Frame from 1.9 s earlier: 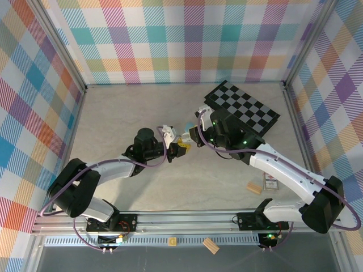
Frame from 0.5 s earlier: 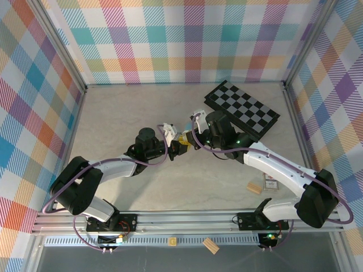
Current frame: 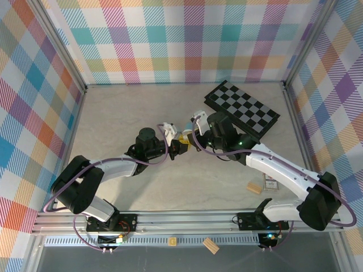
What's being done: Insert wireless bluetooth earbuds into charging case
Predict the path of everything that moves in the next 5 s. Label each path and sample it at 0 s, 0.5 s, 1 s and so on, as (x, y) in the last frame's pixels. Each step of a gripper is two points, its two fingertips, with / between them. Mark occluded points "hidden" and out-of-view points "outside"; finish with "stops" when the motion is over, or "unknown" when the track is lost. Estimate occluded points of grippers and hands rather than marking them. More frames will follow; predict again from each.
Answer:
robot's right gripper: (189, 130)/(191, 129) (188, 133)/(190, 131) (189, 131)/(198, 126) (196, 130)/(204, 127) (191, 135)/(200, 131) (193, 134)/(203, 131) (194, 132)/(204, 129) (189, 132)/(199, 129) (186, 132)/(196, 128) (192, 121)/(205, 119) (189, 125)/(203, 125)

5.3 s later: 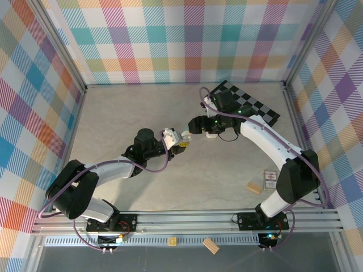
round white earbud charging case: (186, 137) (187, 140) (188, 144) (193, 141) (200, 132) (203, 138) (203, 146) stops
robot's left gripper: (188, 139)/(189, 142) (188, 138)/(190, 141) (190, 145)/(191, 149) (190, 148)/(191, 152) (183, 138)/(190, 158) (177, 138)/(186, 157) (175, 137)/(185, 155) (137, 127)/(156, 134) (116, 134)/(136, 135) (115, 129)/(134, 128) (117, 131)/(136, 131)
robot's right gripper: (190, 127)/(203, 125) (193, 131)/(205, 125) (193, 145)/(196, 134) (192, 145)/(192, 141) (198, 135)/(200, 132) (206, 136)/(208, 136) (202, 144)/(210, 148) (228, 118)/(247, 121) (249, 125)/(269, 127) (243, 128)/(262, 129) (243, 128)/(262, 129)

